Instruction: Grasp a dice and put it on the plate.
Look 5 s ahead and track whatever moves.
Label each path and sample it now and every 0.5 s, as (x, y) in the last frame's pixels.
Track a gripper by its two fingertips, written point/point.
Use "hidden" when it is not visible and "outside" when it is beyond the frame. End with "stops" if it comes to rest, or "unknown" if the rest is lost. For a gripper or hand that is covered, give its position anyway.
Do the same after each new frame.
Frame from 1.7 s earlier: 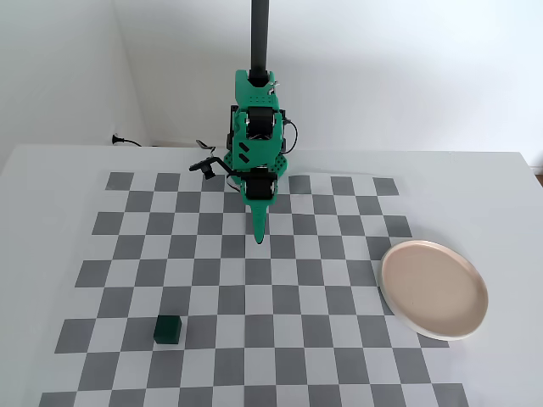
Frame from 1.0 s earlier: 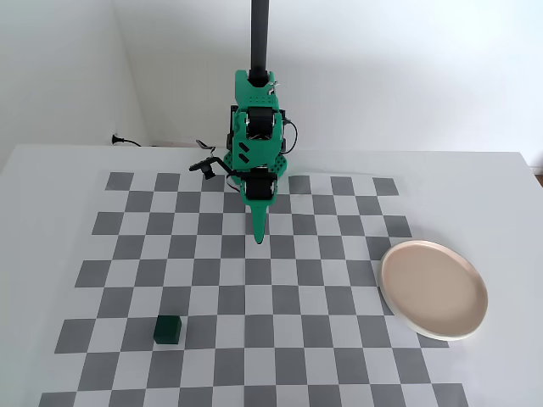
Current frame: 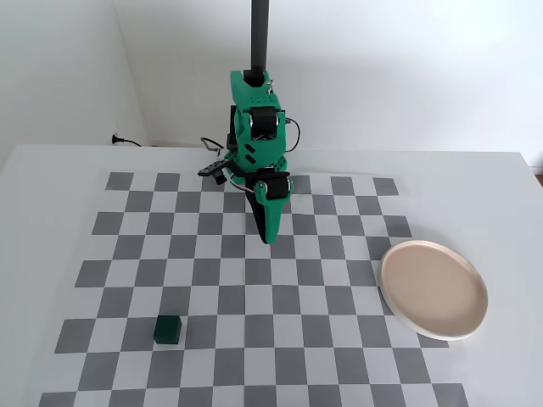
gripper: (264, 245)/(266, 246) (263, 249)/(263, 249) (261, 250)/(275, 250) (266, 253)/(286, 252) (244, 267)/(267, 269) (188, 283)/(215, 290) (155, 300)/(187, 313) (154, 315)/(187, 329) (156, 324)/(188, 337) (160, 328)/(191, 341) (154, 338)/(172, 346)

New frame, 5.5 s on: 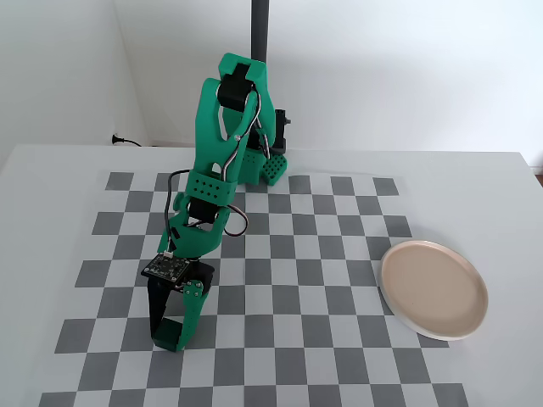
dark green cube: (169, 335) (216, 325) (280, 296) (350, 259) (384, 245) (415, 250) (434, 267) (438, 276) (431, 272) stops
gripper: (156, 342)/(173, 349) (205, 335)/(224, 339) (266, 311)/(287, 310) (343, 276)/(361, 270) (381, 260)/(396, 252) (410, 263)/(422, 253) (429, 282)/(441, 272) (436, 291)/(449, 279) (431, 292)/(451, 277) (424, 263)/(426, 262) (373, 230)/(373, 230)

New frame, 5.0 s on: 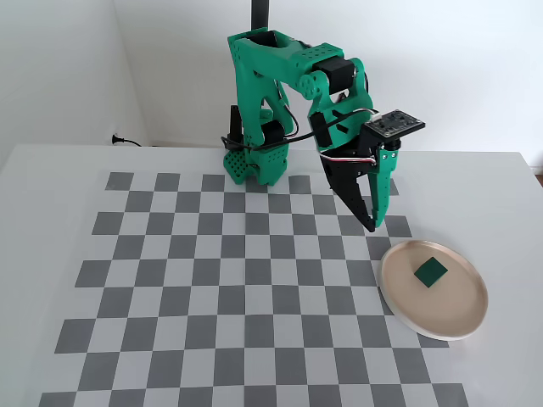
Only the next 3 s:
gripper: (373, 230)/(373, 230) (302, 244)/(302, 244) (260, 263)/(260, 263) (246, 250)/(246, 250) (250, 241)/(250, 241) (251, 247)/(251, 247) (243, 244)/(243, 244)

